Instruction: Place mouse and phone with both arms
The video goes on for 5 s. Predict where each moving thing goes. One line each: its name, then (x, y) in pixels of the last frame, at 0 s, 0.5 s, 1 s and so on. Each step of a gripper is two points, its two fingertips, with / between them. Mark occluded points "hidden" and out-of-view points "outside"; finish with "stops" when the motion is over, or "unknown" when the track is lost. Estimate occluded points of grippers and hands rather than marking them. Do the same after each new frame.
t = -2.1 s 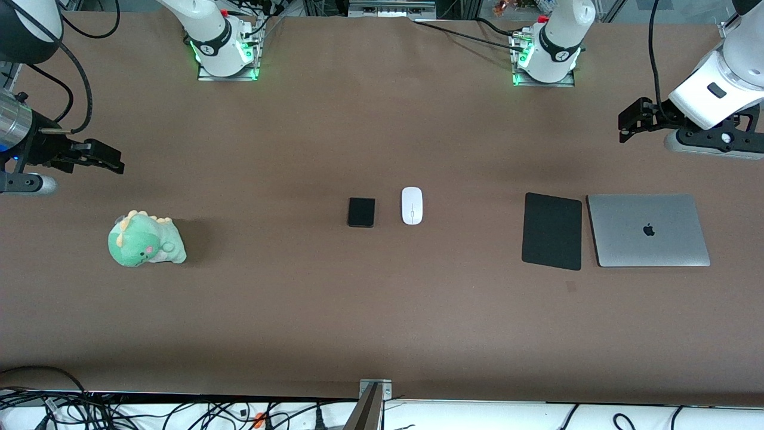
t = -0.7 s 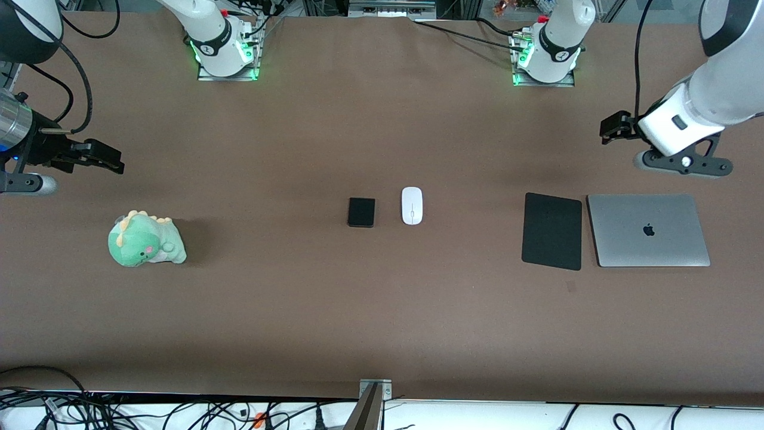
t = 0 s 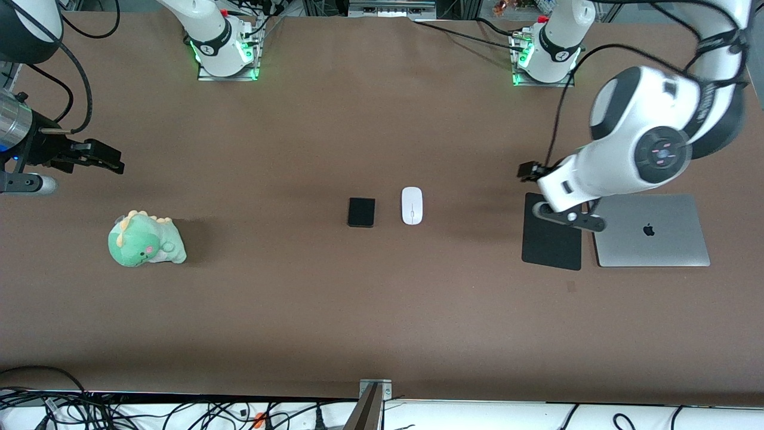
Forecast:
white computer mouse: (412, 205) (412, 205) hidden hidden hidden hidden hidden (562, 211) (561, 221) (557, 227) (556, 229)
robot's left gripper: (524, 178)/(562, 188) (442, 196)/(477, 204) (399, 201)/(430, 206) (395, 204)/(425, 207) (396, 205)/(425, 207) (408, 204)/(428, 205) (459, 203)/(481, 200) (537, 213)/(560, 214) (551, 224)/(572, 227) (543, 226)/(563, 229) (546, 230)/(566, 232)
robot's right gripper: (75, 169)/(120, 170) (75, 169)/(120, 170) (75, 169)/(120, 170) (74, 169)/(120, 170) (74, 169)/(120, 170) (74, 169)/(120, 170) (79, 169)/(125, 169) (126, 178)/(170, 174) (181, 197)/(222, 191) (254, 206)/(292, 208) (317, 210)/(351, 215)

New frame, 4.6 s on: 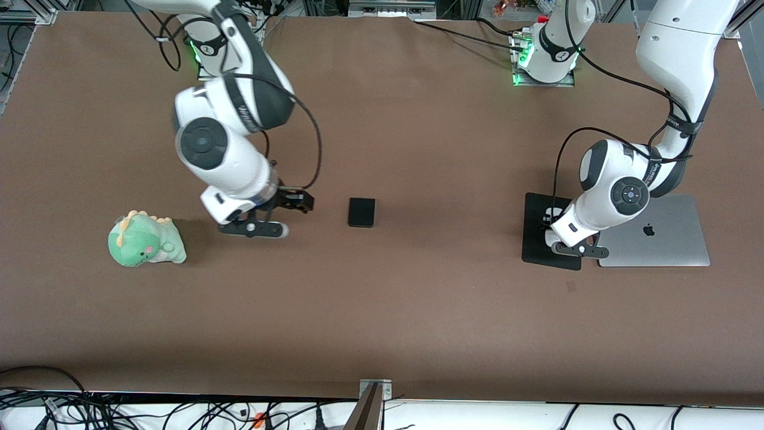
small black phone: (362, 213) (362, 213) (362, 213) (362, 213) (362, 213) (355, 217) (327, 233) (290, 236) (252, 236) (224, 237) (224, 238)
robot's left gripper: (544, 228)/(564, 231) (545, 231)/(565, 233) (541, 229)/(569, 233) (550, 223)/(583, 227) (567, 200)/(607, 206) (594, 176)/(640, 183) (634, 166)/(685, 169) (623, 153)/(672, 156) (626, 169)/(674, 170) stops
robot's right gripper: (268, 206)/(305, 209) (322, 213)/(355, 217) (341, 218)/(372, 220) (344, 220)/(375, 221) (346, 221)/(376, 221) (349, 222)/(373, 221) (313, 236)/(339, 236) (245, 249)/(272, 248) (216, 245)/(242, 244) (209, 246)/(236, 245) (213, 245)/(244, 244)

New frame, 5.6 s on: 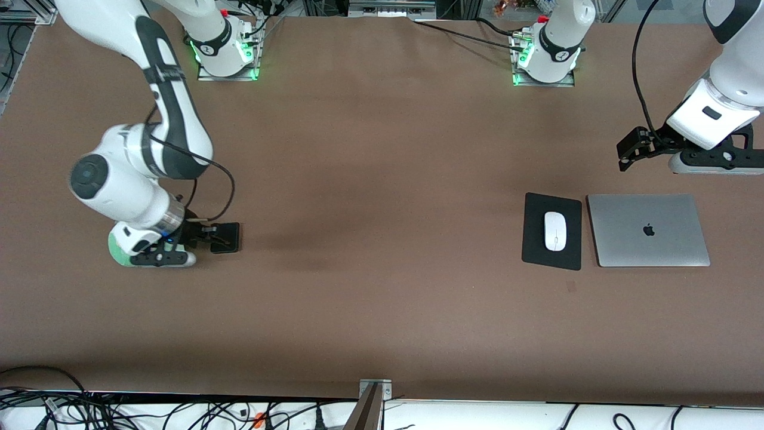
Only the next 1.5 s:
robot's left gripper: (623, 167)/(671, 168) (627, 166)/(676, 167) (629, 154)/(678, 155) (629, 154)/(678, 154)
robot's right gripper: (194, 244)/(227, 243) (143, 205)/(180, 203) (86, 171)/(129, 169) (69, 167)/(115, 165)

